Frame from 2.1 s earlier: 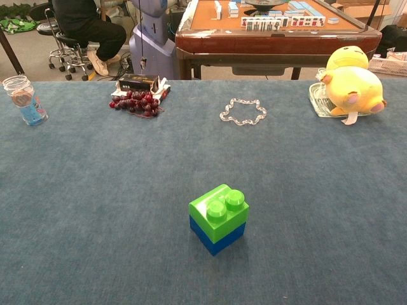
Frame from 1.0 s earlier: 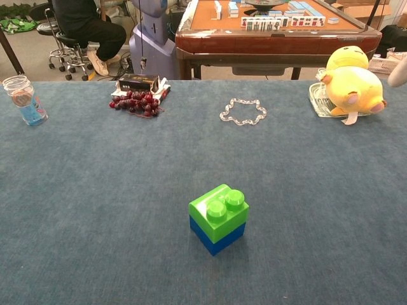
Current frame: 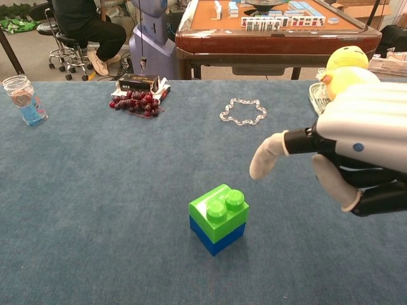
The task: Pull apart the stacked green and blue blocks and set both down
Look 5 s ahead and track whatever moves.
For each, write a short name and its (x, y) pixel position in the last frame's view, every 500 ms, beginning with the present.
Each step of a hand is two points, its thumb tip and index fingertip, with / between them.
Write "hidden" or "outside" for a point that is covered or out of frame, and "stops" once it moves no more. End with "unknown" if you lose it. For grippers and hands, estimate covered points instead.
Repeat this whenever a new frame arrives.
green toy block: (219, 212) (219, 212) (219, 212) (219, 212) (219, 212) (219, 212) (223, 208) (235, 199) (244, 192) (247, 189) (249, 190)
blue toy block: (218, 228) (218, 228) (218, 228) (218, 228) (218, 228) (218, 228) (221, 226) (233, 217) (241, 210) (245, 207) (245, 208)
right robot hand: (317, 159)/(256, 175) (277, 197)/(221, 200) (250, 217)/(200, 218) (241, 230)/(197, 232) (237, 233)/(197, 236) (235, 234)/(201, 237) (254, 230)/(218, 230) (283, 219)/(245, 218) (299, 202)/(263, 203) (313, 193)/(274, 184) (335, 194)/(284, 154)

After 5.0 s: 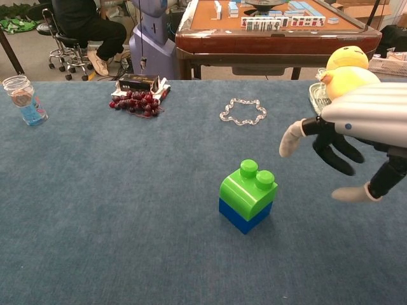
green toy block: (249, 190) (249, 190) (249, 190) (249, 190) (249, 191) (250, 192) (266, 149) (289, 87) (292, 43) (277, 31) (255, 35)
blue toy block: (245, 208) (245, 208) (245, 208) (245, 208) (246, 208) (247, 209) (260, 168) (275, 109) (272, 68) (256, 54) (234, 56)
left robot hand: outside outside outside outside outside outside outside (34, 137)/(58, 88) (128, 105)/(150, 34) (184, 88)/(196, 19) (198, 81)/(196, 21)
right robot hand: (335, 194)/(284, 154) (308, 184)/(249, 128) (288, 187)/(229, 135) (280, 200)/(222, 151) (276, 205)/(226, 163) (271, 205)/(235, 172) (285, 166)/(253, 130) (306, 110)/(276, 66) (304, 71)/(283, 18) (286, 58)/(271, 4) (263, 61)/(253, 8)

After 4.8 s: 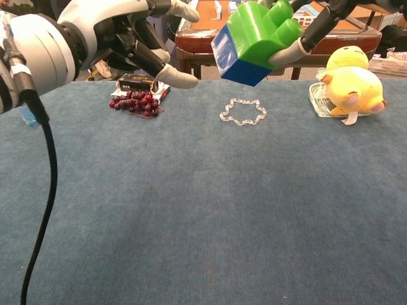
green toy block: (262, 35) (245, 36) (230, 38) (227, 39) (227, 41) (230, 37) (237, 31) (267, 51) (279, 106) (224, 133) (211, 117)
blue toy block: (241, 56) (224, 56) (211, 57) (208, 57) (205, 59) (203, 56) (201, 64) (200, 106) (177, 155) (146, 199) (149, 211)
left robot hand: (195, 82)/(196, 18) (202, 81)/(196, 24) (208, 79)/(194, 27) (206, 82)/(189, 34) (205, 81)/(187, 39) (201, 78)/(181, 45) (197, 84)/(179, 57) (192, 121)/(180, 93) (187, 143)/(183, 102) (174, 146)/(176, 95) (71, 112)/(77, 48)
right robot hand: (271, 61)/(259, 8) (252, 62)/(244, 8) (236, 64)/(230, 11) (234, 65)/(229, 11) (233, 67)/(228, 14) (234, 64)/(230, 11) (240, 58)/(239, 5) (271, 76)/(267, 25) (301, 107)/(286, 58) (324, 123)/(301, 70) (393, 116)/(369, 67)

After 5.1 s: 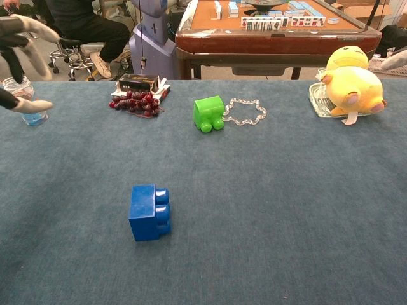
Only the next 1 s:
robot's left hand: (46, 77) outside outside

